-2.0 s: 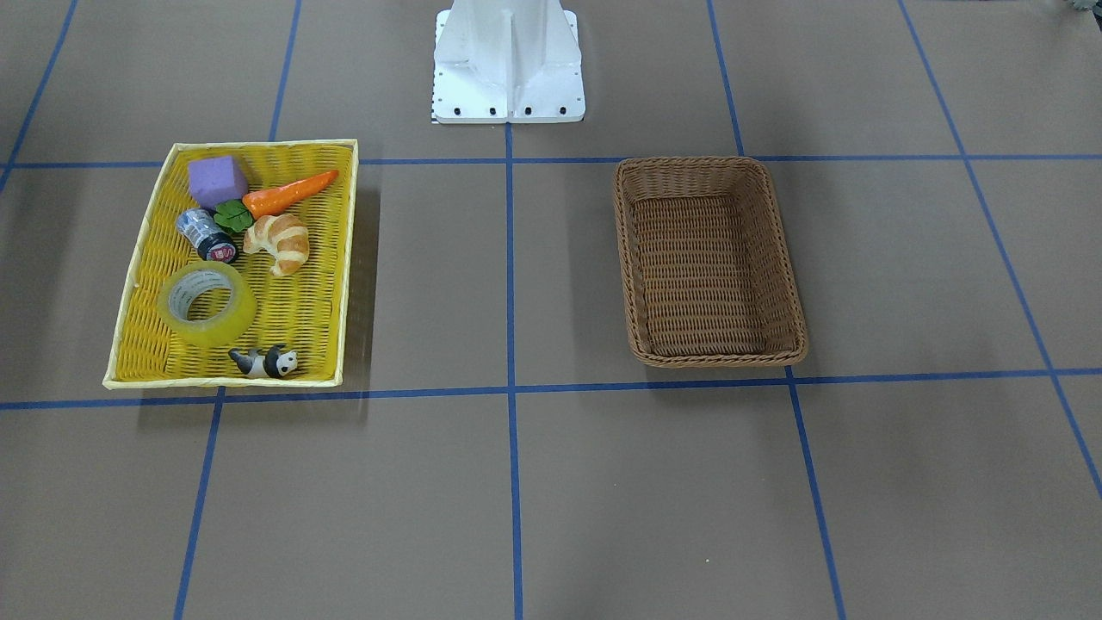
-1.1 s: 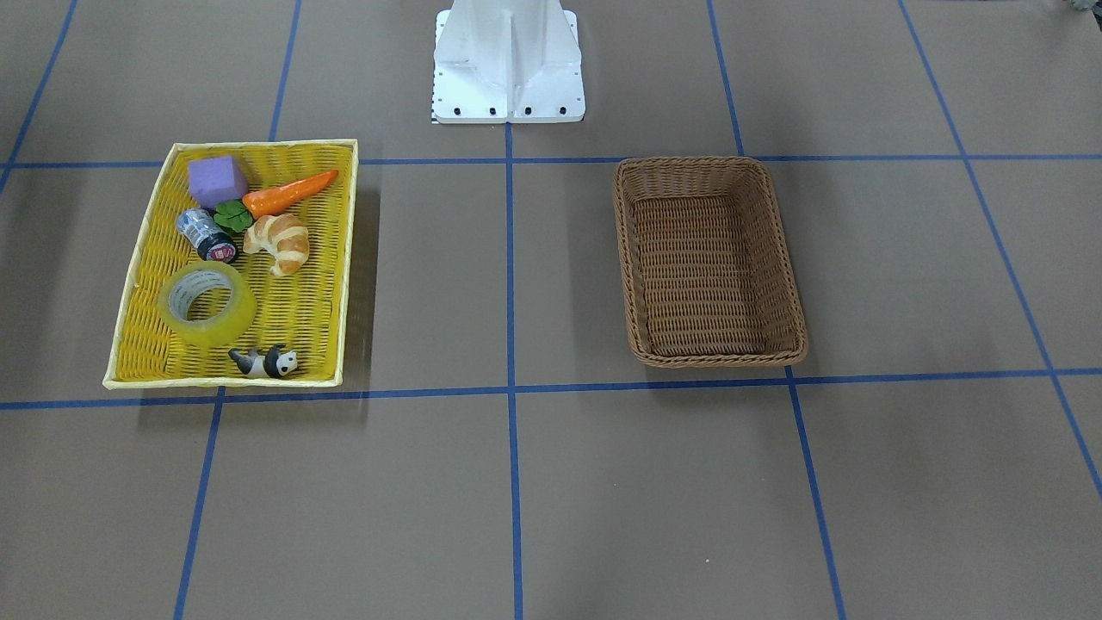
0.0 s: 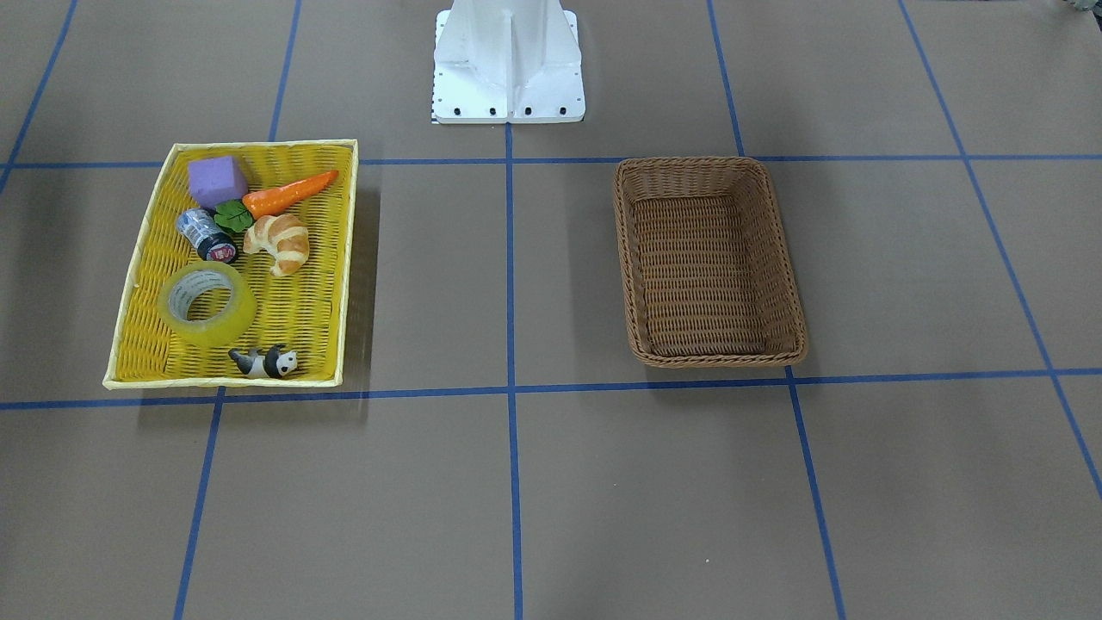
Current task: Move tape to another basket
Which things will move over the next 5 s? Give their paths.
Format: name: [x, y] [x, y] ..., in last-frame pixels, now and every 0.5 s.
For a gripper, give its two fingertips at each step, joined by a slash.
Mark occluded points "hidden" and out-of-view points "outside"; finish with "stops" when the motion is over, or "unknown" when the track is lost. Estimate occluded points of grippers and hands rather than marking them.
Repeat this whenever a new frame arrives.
yellow tape roll: [208, 303] [208, 303] [208, 303] [208, 303] [208, 303] [208, 303] [208, 303] [209, 303] [215, 300] [221, 297] [245, 273]
robot's right gripper: outside outside [105, 332]/[32, 383] [157, 324]/[96, 376] [188, 315]/[135, 365] [187, 325]/[150, 359] [190, 320]/[152, 356] [191, 317]/[154, 352] [197, 316]/[167, 346] [196, 322]/[181, 338] [199, 303]/[187, 316]

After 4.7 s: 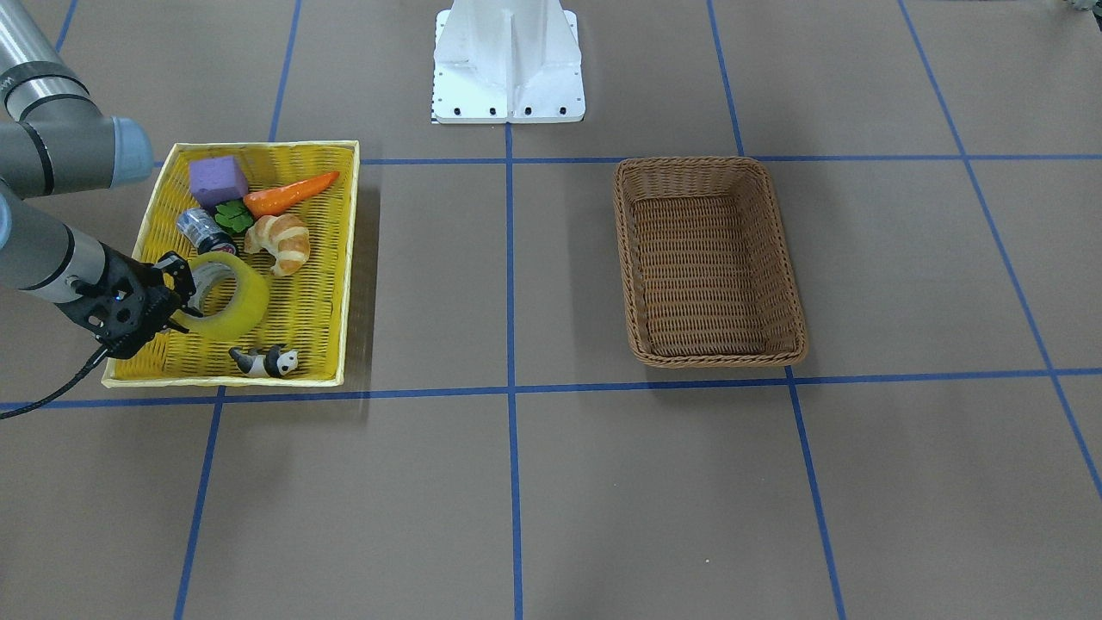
yellow tape roll: [224, 296] [260, 256] [309, 214] [391, 166] [473, 119] [527, 81] [542, 58] [558, 34] [565, 22] stops
robot's left gripper: outside outside outside/[1083, 246] [1049, 250]/[992, 220] [933, 215]/[895, 169] [820, 156]/[814, 95] [716, 83]/[744, 13] [640, 39]/outside [603, 27]/outside [587, 21]/outside [578, 14]/outside
robot's right gripper: [199, 319]/[188, 332] [212, 282]/[199, 296] [280, 246]/[266, 259] [403, 209]/[391, 222] [502, 154]/[493, 168] [520, 112]/[513, 128] [551, 75]/[544, 93] [559, 52]/[553, 70] stops

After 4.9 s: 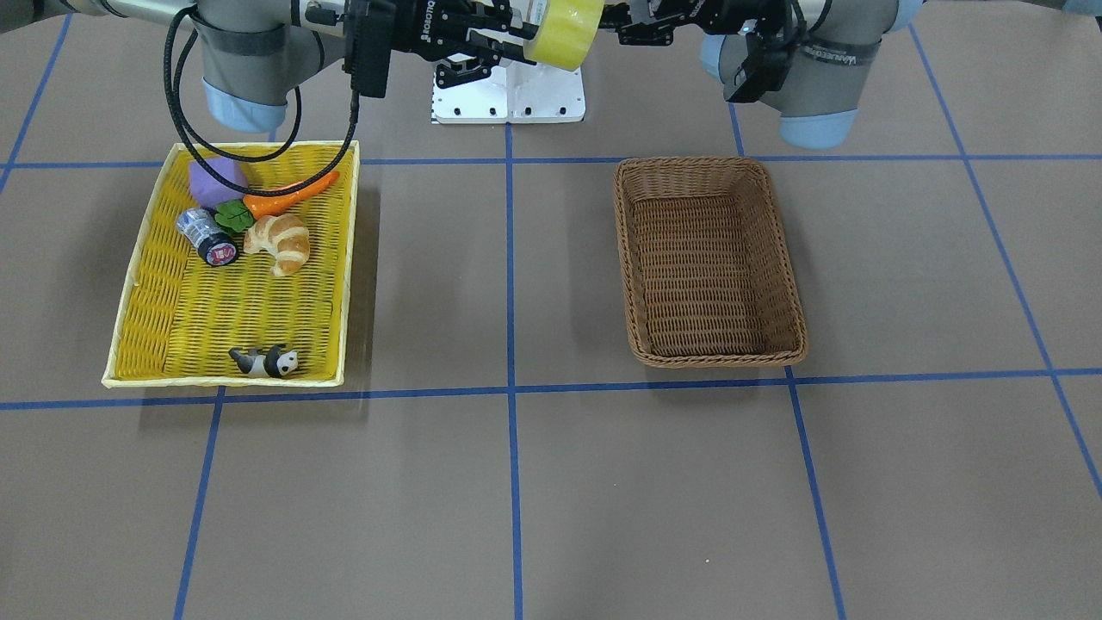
yellow tape roll: [565, 21] [564, 20] [564, 19] [572, 28] [635, 92] [701, 155] [769, 217] [761, 234] [728, 235] [700, 237] [679, 236]
robot's left gripper: [580, 17]/outside [577, 9]/outside outside outside [627, 53]/[629, 38] [738, 169]/[732, 158] [784, 216]/[774, 208] [746, 229]/[735, 223] [705, 203]/[691, 200] [679, 204]/[665, 201] [689, 227]/[663, 222]
robot's right gripper: [561, 46]/[555, 64] [561, 47]/[555, 65] [564, 35]/[547, 79] [555, 11]/[527, 85] [479, 77]/[446, 150] [320, 240]/[253, 308] [134, 342]/[30, 399] [44, 339]/outside [20, 331]/outside [17, 324]/outside [4, 300]/outside

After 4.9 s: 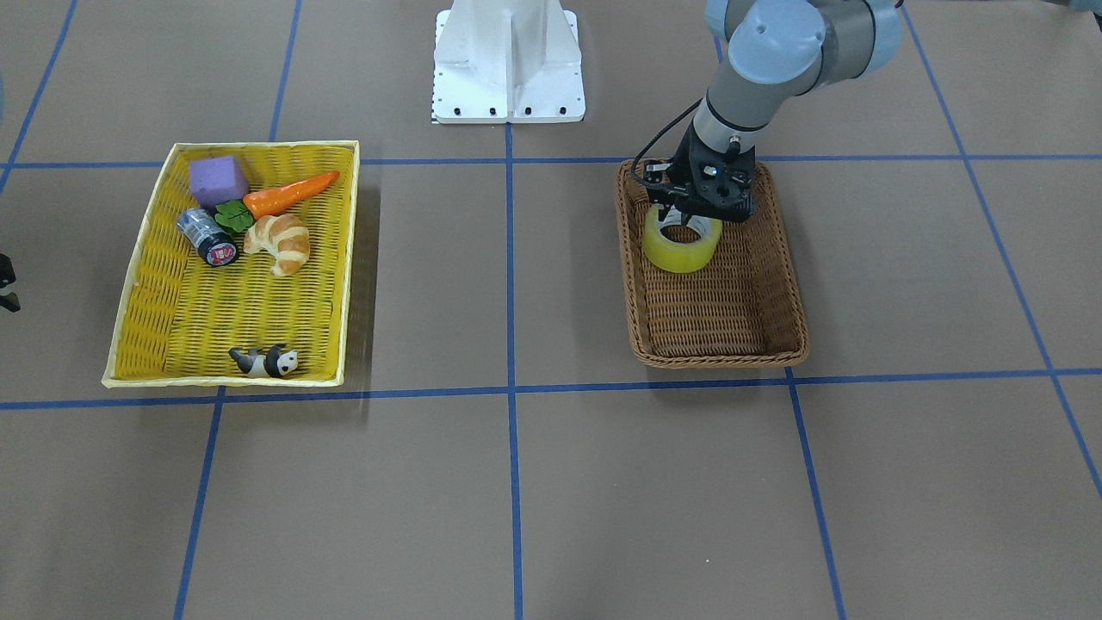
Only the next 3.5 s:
robot's left gripper: [682, 222]/[664, 219] [722, 223]/[668, 214] [847, 210]/[779, 203] [1066, 190]/[989, 188] outside/[1100, 193] outside stops
robot's right gripper: [13, 308]/outside outside outside outside outside stops

